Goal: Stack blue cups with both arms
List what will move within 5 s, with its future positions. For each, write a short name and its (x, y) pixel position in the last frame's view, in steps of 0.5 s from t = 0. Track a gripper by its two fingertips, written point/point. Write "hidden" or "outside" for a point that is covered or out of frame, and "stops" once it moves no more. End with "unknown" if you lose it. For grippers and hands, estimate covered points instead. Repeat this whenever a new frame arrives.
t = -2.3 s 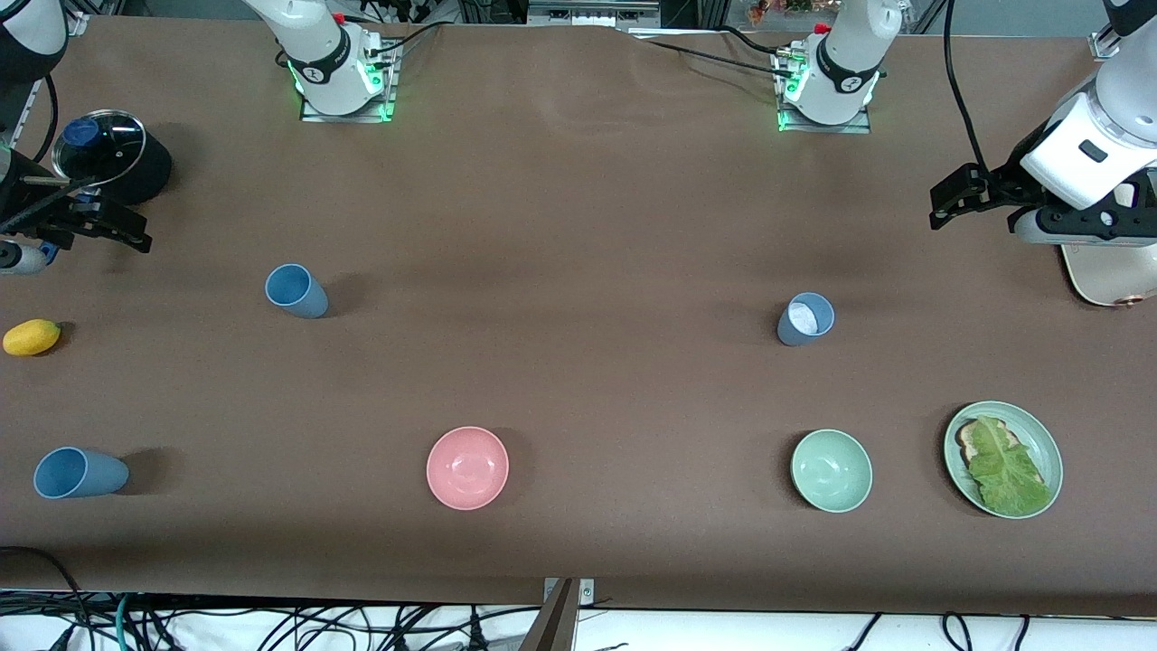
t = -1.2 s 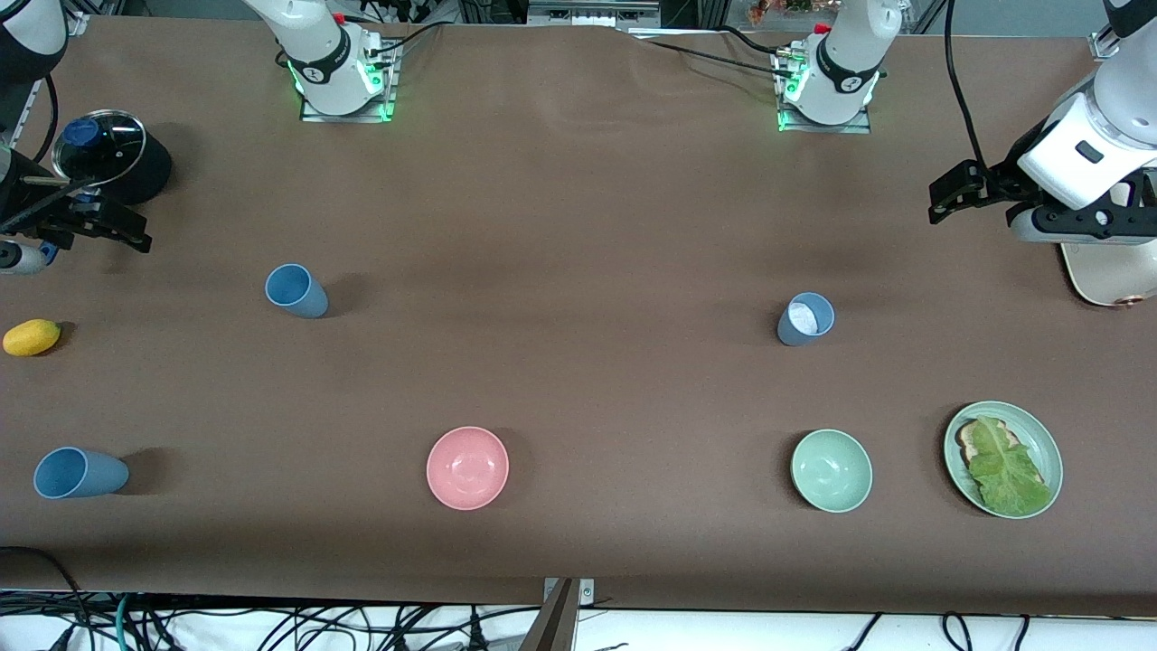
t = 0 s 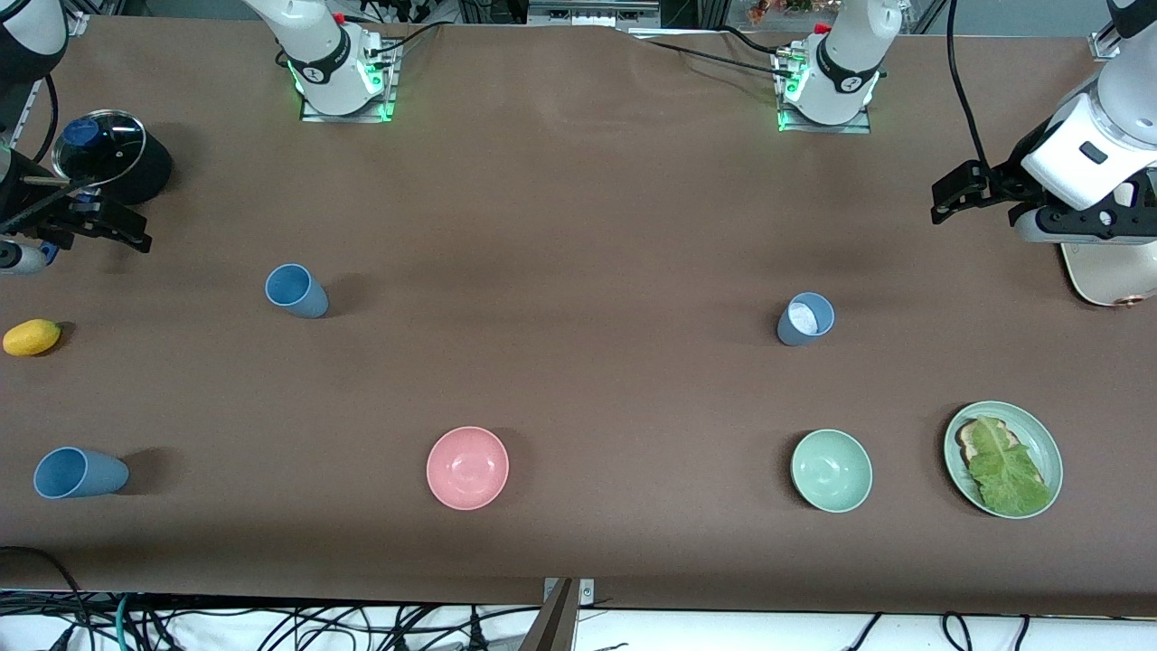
robot's left gripper: (936, 216)/(1007, 218) (936, 215)/(1007, 218) (936, 215)/(1007, 217) (936, 214)/(1007, 217) (936, 214)/(1007, 217) (936, 214)/(1007, 217) (927, 223)/(996, 226) (882, 248)/(945, 252) (830, 297)/(884, 303) (814, 313)/(862, 320) (818, 317)/(831, 319)

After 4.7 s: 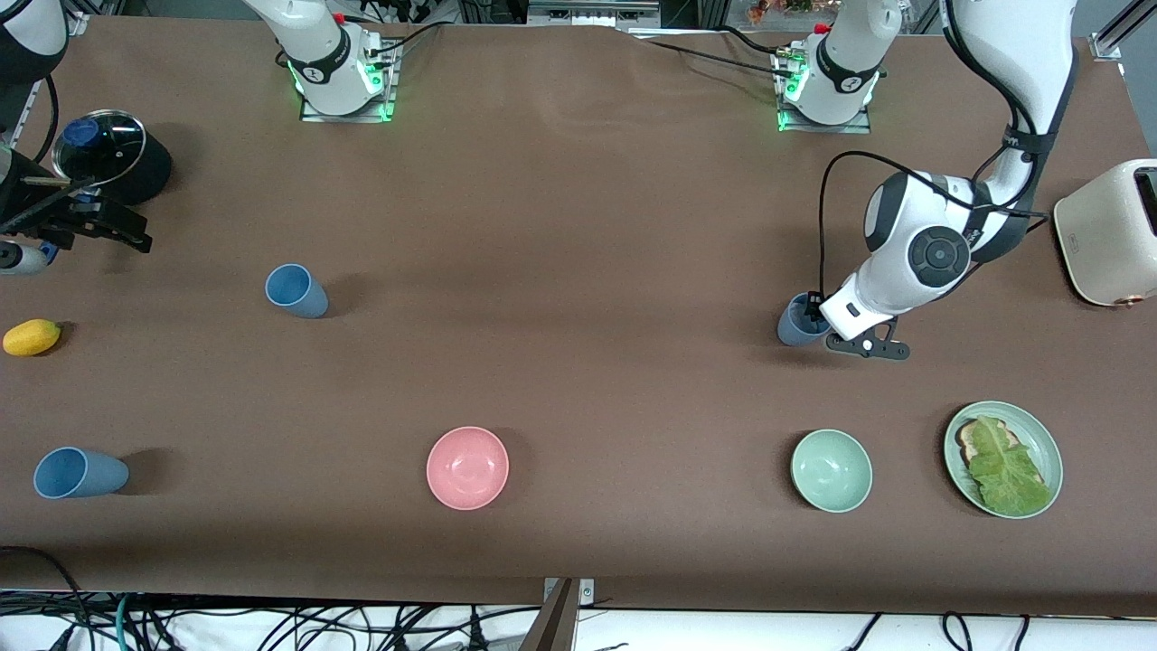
pale blue cup: (804, 318) (803, 320) (760, 313) (674, 305) (629, 298) hidden hidden (616, 284) stops
robot's left gripper: (813, 315)/(847, 320) (824, 320)/(825, 320) (797, 318)/(798, 318) (680, 298)/(681, 298) (649, 295)/(650, 295) (638, 286)/(639, 286) (621, 279)/(636, 279) (629, 277)/(683, 275) (743, 290)/(806, 275) (861, 281)/(931, 275) (906, 252)/(977, 246)
robot's right gripper: (74, 243)/(145, 246) (74, 243)/(145, 246) (74, 243)/(145, 246) (74, 243)/(145, 246) (75, 243)/(145, 246) (75, 243)/(146, 246) (75, 243)/(146, 246) (84, 247)/(154, 250) (153, 287)/(211, 289) (203, 295)/(255, 296) (220, 288)/(270, 289)

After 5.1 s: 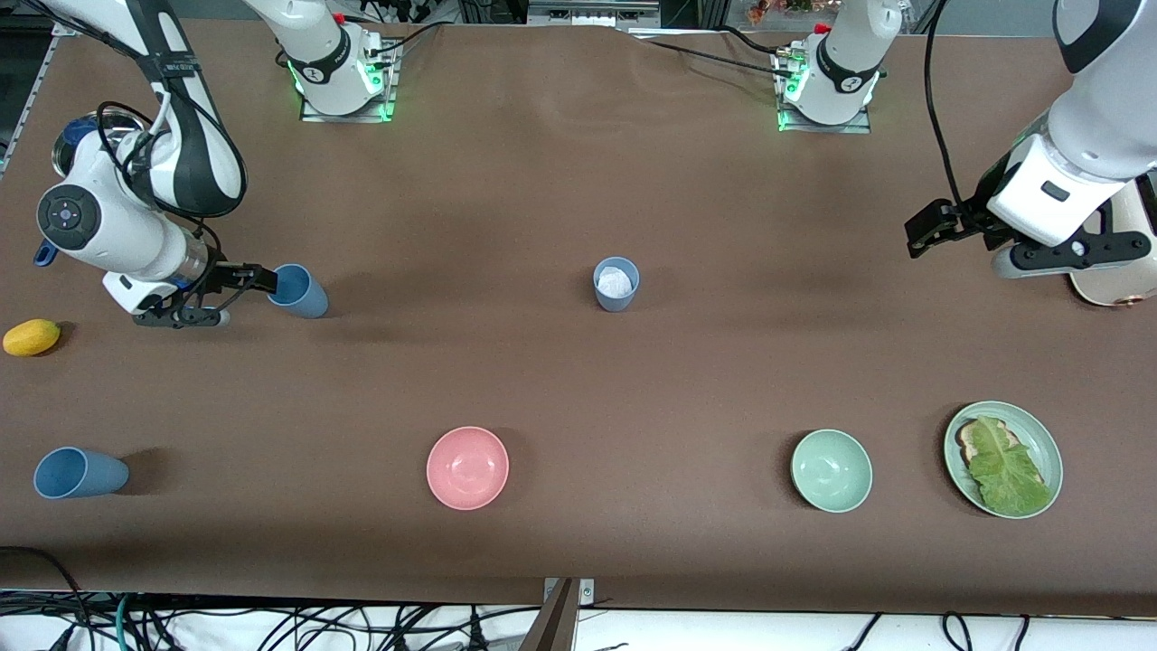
blue cup: (296, 291) (296, 291) (296, 291) (302, 292) (336, 292) (434, 287) (534, 286) (581, 286) (608, 284) (612, 278) (612, 272)
robot's right gripper: (221, 288)/(270, 289) (230, 285)/(279, 285) (240, 285)/(285, 285) (267, 286)/(275, 286) (287, 290)/(290, 290) (396, 278)/(400, 278) (505, 274)/(508, 275) (558, 276)/(562, 277) (585, 275)/(589, 276) (594, 270)/(597, 271) (591, 265)/(594, 266)

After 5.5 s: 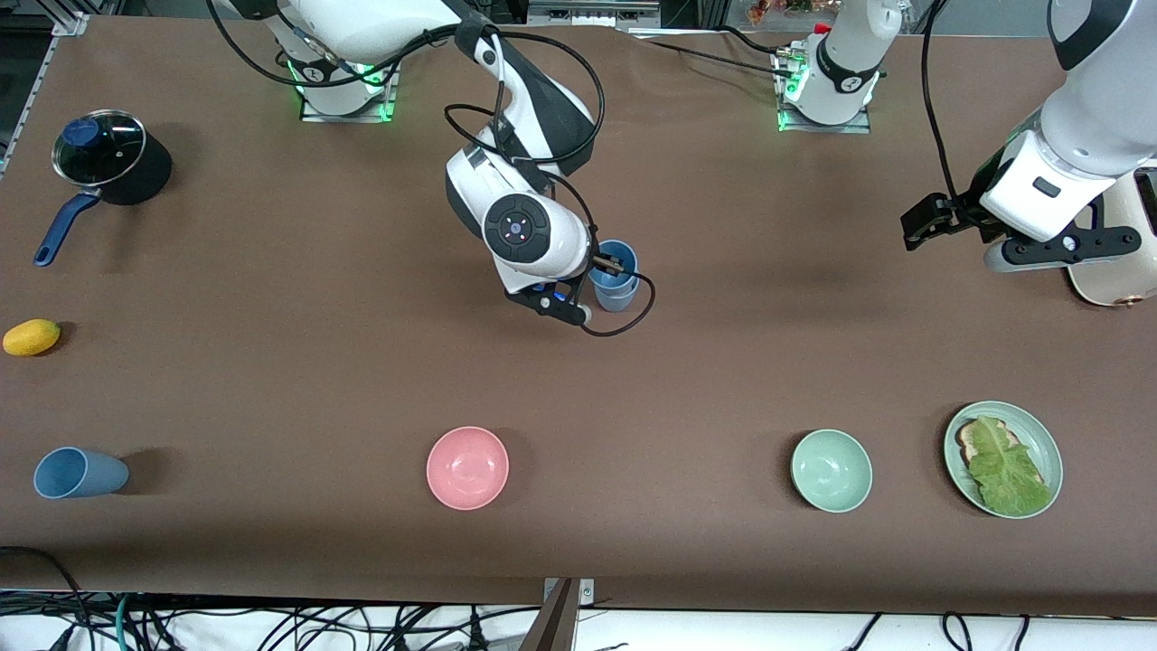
robot's right gripper: (591, 258)/(594, 259) (595, 251)/(597, 252) (594, 249)/(597, 250) (591, 253)/(594, 254) (591, 254)/(596, 256) (581, 251)/(608, 261) (563, 252)/(611, 271) (480, 284)/(533, 301) (340, 309)/(399, 321) (248, 305)/(313, 315) (164, 287)/(233, 295)

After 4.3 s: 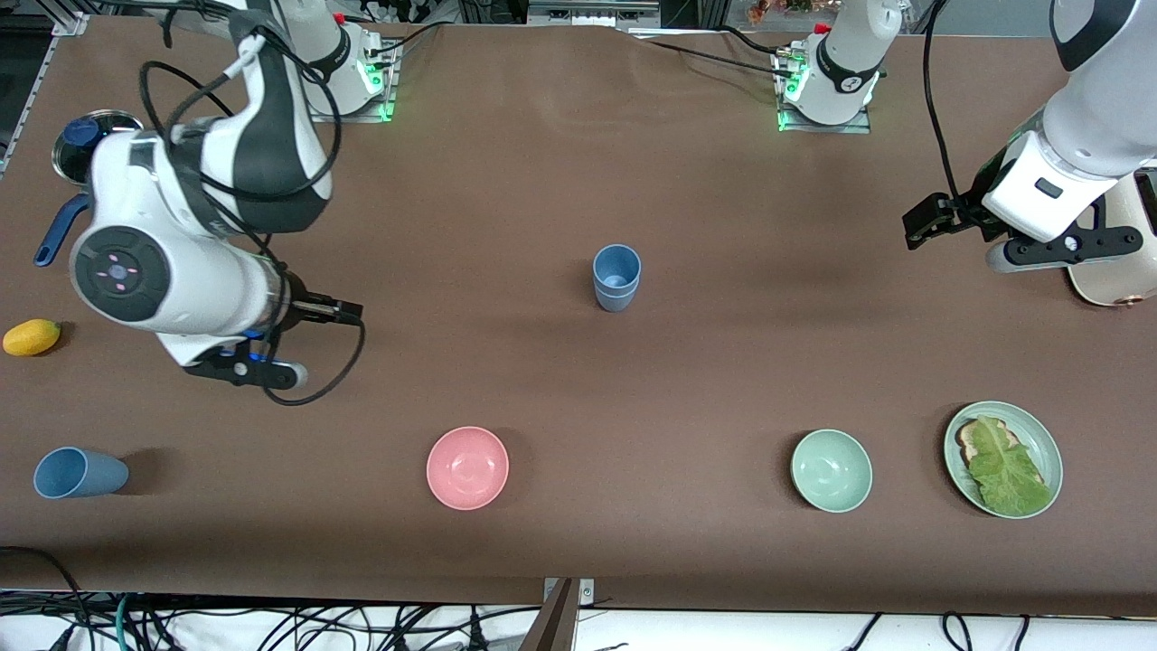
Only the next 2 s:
robot's right gripper: (286, 302)/(348, 314) (198, 306)/(263, 317) (141, 255)/(211, 264) (113, 230)/(182, 241) (128, 227)/(196, 235)

